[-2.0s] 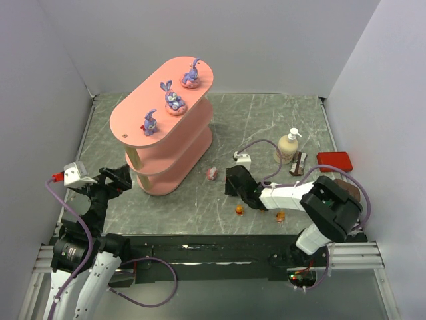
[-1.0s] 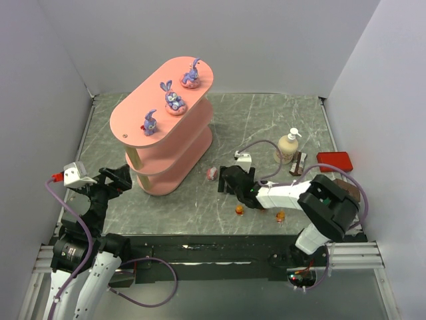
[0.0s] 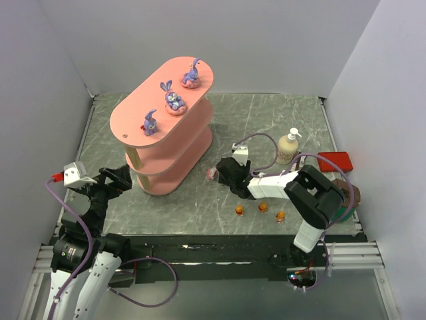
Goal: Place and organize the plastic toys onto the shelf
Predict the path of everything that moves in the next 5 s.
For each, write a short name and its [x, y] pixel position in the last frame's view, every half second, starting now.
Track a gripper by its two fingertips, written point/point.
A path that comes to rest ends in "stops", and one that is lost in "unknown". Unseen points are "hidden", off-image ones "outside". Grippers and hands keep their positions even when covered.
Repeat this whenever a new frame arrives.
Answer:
robot's right gripper: [224, 174]/[239, 175] [224, 177]/[239, 177] [205, 180]/[219, 175] [178, 185]/[190, 177] [169, 189]/[180, 180] [164, 186]/[176, 177] [164, 190]/[176, 181] [166, 191]/[178, 182] [166, 191]/[178, 182] stops

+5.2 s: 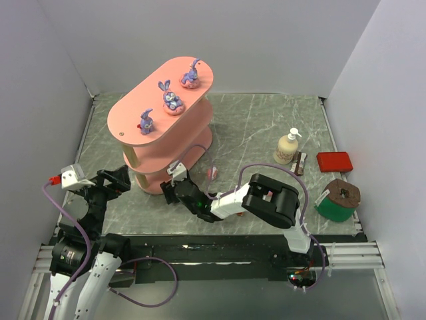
robot's right gripper: [164, 188]/[176, 180] [164, 187]/[177, 179] [160, 184]/[174, 177] [159, 181]/[173, 174] [157, 183]/[174, 173] [161, 187]/[180, 176] [169, 189]/[188, 177] [202, 184]/[220, 177] [211, 182]/[226, 178] [212, 177]/[225, 180] [213, 173]/[219, 180]

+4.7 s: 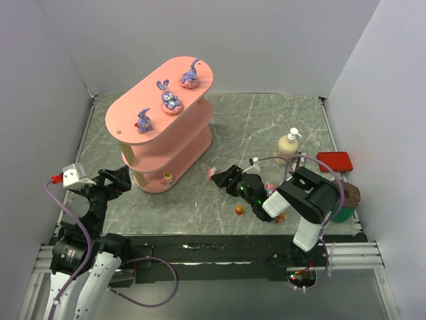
pink toy with white frill: [212, 174] [212, 174] [212, 174] [211, 174] [210, 174] [210, 172] [207, 171] [200, 164] [193, 158] [188, 158] [187, 158]
robot's right gripper: [212, 176]/[221, 181] [214, 172]/[220, 179] [211, 170]/[218, 177] [210, 169]/[216, 174] [210, 169]/[215, 173] [211, 167]/[215, 171] [207, 166]/[212, 170] [198, 159]/[203, 163] [190, 154]/[195, 157] [187, 155]/[193, 159] [184, 155]/[189, 159]

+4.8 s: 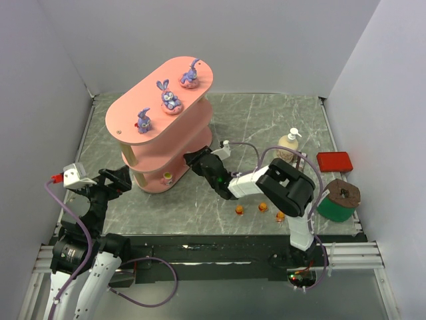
robot's right gripper: [185, 155]/[191, 160] [183, 154]/[189, 160] [183, 155]/[192, 161] [193, 153]/[202, 159] [245, 152]/[257, 161] [258, 178]/[276, 188] [259, 184]/[274, 190] [260, 183]/[270, 186] [221, 175]/[230, 172] [207, 184]/[212, 176] [208, 186]/[213, 178]

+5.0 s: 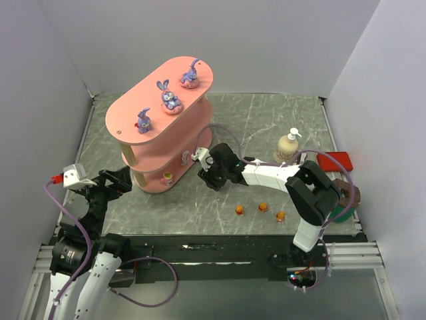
robot's left gripper: [105, 174]/[127, 166] [105, 174]/[127, 166] [107, 174]/[128, 166] [122, 173]/[142, 171] stops
robot's right gripper: [208, 186]/[213, 178] [207, 188]/[218, 172] [201, 173]/[215, 163] [200, 191]/[207, 189] [214, 191]/[219, 192] [220, 184]/[224, 185] [220, 173]/[223, 174] [222, 177]/[232, 180] [217, 180]/[229, 189] [214, 172]/[225, 184] [211, 171]/[219, 182]

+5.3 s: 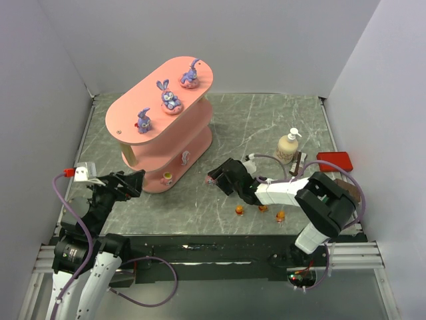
round pink and lilac toy: [211, 179] [210, 179] [206, 166] [205, 153] [202, 147] stops
robot's right gripper: [209, 173]/[217, 183] [210, 175]/[215, 181] [206, 162]/[212, 167] [205, 149]/[211, 153] [200, 144]/[206, 148] [198, 141]/[204, 145] [199, 139]/[204, 143] [200, 139]/[204, 144] [201, 140]/[206, 145] [201, 139]/[210, 147] [203, 139]/[212, 147]

